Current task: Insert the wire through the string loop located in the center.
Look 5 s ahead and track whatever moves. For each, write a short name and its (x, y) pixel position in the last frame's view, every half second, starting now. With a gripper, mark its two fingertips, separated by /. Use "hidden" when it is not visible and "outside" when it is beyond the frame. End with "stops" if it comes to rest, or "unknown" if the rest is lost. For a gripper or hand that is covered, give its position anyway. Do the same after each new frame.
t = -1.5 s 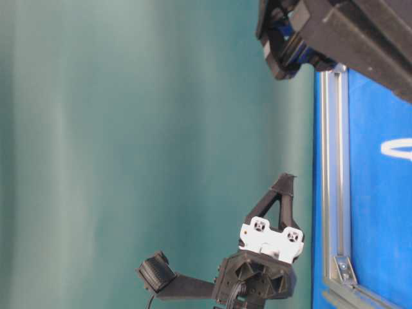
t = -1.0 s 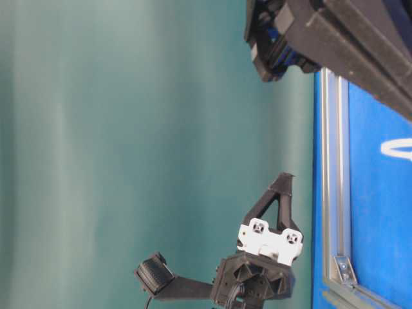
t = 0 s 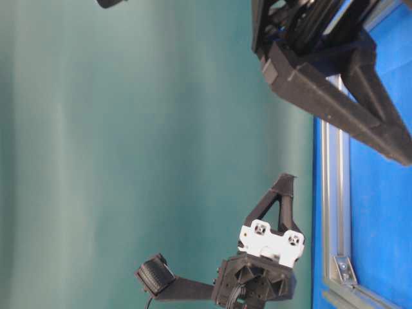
left gripper: (292, 175)/(288, 174) (294, 177)/(290, 176) (296, 179)/(292, 177) (297, 179)/(292, 177) (299, 180)/(294, 179) stops
right gripper: (406, 162)/(411, 158) outside outside outside outside outside (411, 132)/(411, 127) stops

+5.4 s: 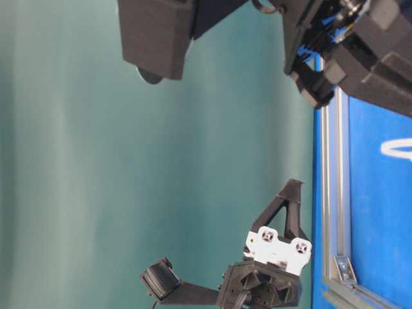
black USB cable: hidden hidden hidden hidden (400, 87) (399, 88) (398, 89) (398, 89) (400, 88) (402, 94) (405, 126)
right gripper: (411, 131)/(411, 126) outside outside outside (391, 39)/(400, 33) (389, 40)/(398, 35) (388, 41)/(397, 36) (389, 41)/(398, 36) (391, 41)/(400, 36) (394, 47)/(403, 42) (398, 83)/(407, 78)

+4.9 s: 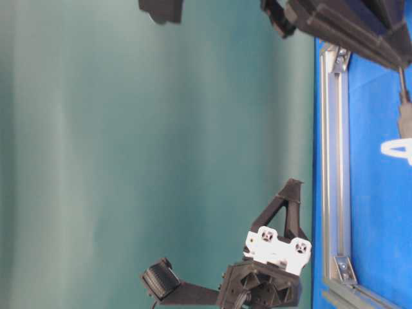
black USB cable: (406, 116) (404, 162) (404, 171) stops
left gripper: (299, 181)/(295, 180) (299, 181)/(295, 180) (299, 181)/(294, 180) (320, 176)/(314, 174) (342, 184)/(329, 180) (363, 195)/(342, 189) (384, 205)/(355, 198) (395, 213)/(373, 201) (407, 220)/(391, 205) (411, 221)/(397, 206) (411, 219)/(397, 206)
right gripper: (398, 69)/(407, 64) (397, 133)/(407, 128) (397, 146)/(407, 141) stops

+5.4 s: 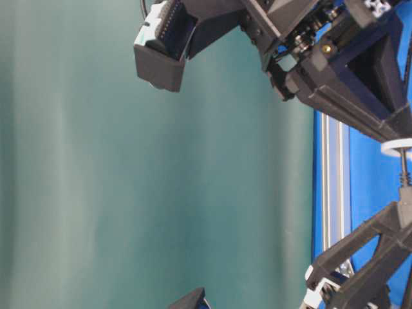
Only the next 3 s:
black USB cable: (404, 170) (402, 168) (400, 168) (401, 174) (406, 208) (404, 262) (401, 268)
left gripper: (411, 218)/(396, 205) (411, 212)/(400, 208) (411, 209)/(403, 210) (411, 219)/(404, 221) (411, 259)/(411, 259) outside outside
right gripper: (397, 146)/(407, 142) (396, 147)/(406, 142) (392, 148)/(408, 139) (387, 149)/(411, 129) (394, 142)/(411, 120) (395, 138)/(411, 116) (395, 138)/(411, 116)

